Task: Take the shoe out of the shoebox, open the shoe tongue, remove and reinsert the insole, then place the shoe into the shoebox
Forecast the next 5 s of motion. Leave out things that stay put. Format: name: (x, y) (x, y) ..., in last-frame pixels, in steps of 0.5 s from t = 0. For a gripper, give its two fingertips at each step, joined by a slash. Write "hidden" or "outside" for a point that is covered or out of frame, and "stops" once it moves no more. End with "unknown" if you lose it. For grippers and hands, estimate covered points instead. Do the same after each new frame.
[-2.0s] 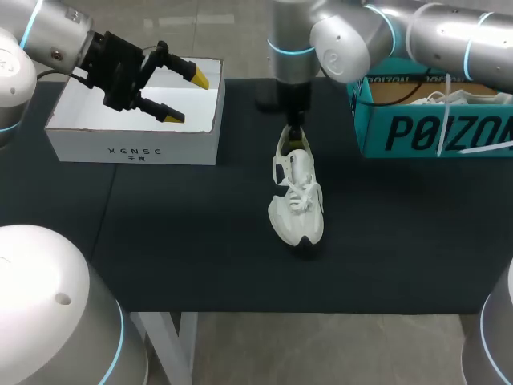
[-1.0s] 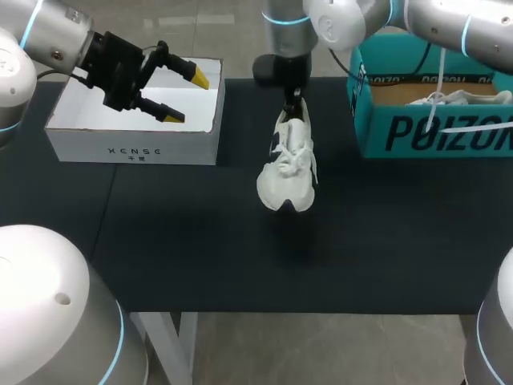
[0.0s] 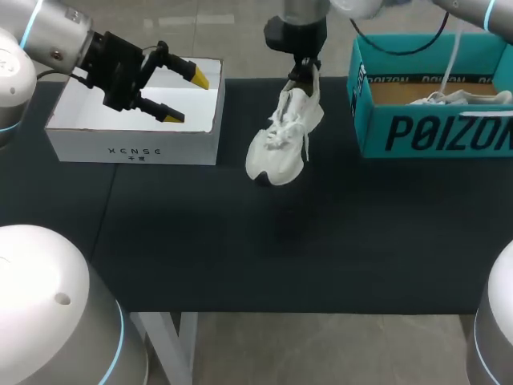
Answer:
white sneaker: (287, 128) (304, 103) (324, 81) (346, 60) (369, 40) (367, 39) (389, 26) (430, 18) (440, 40) (439, 70) (436, 83)
robot's right gripper: (310, 88)/(312, 84) (349, 57)/(352, 53) (349, 55)/(353, 52) (380, 29)/(384, 26) (427, 19)/(433, 17) (426, 19)/(431, 16) (449, 11)/(454, 10) (493, 7)/(499, 5) (500, 28)/(505, 27) (498, 59)/(503, 58) (492, 76)/(497, 76)

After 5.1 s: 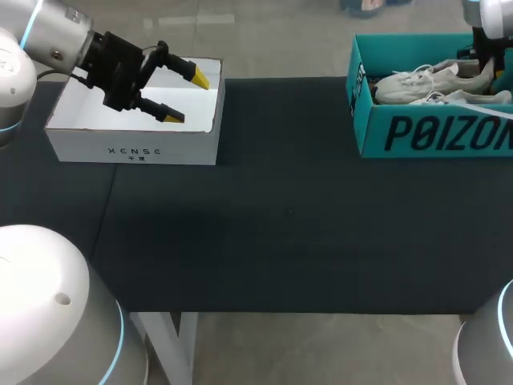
robot's left gripper: (206, 89)/(185, 119) (206, 89)/(185, 119) (206, 89)/(185, 119) (206, 89)/(185, 119) (206, 89)/(185, 119) (235, 69)/(213, 105) (222, 56)/(209, 98) (204, 48)/(204, 92) (190, 54)/(207, 94) (184, 55)/(209, 91) (179, 51)/(215, 72)
robot's right gripper: (490, 79)/(495, 78) (476, 70)/(505, 66) (461, 44)/(497, 39) (466, 49)/(501, 40) (468, 51)/(503, 42) (469, 52)/(504, 43) (469, 52)/(504, 43) (469, 52)/(504, 43) (469, 52)/(504, 43) (469, 52)/(504, 43) (470, 47)/(507, 41)

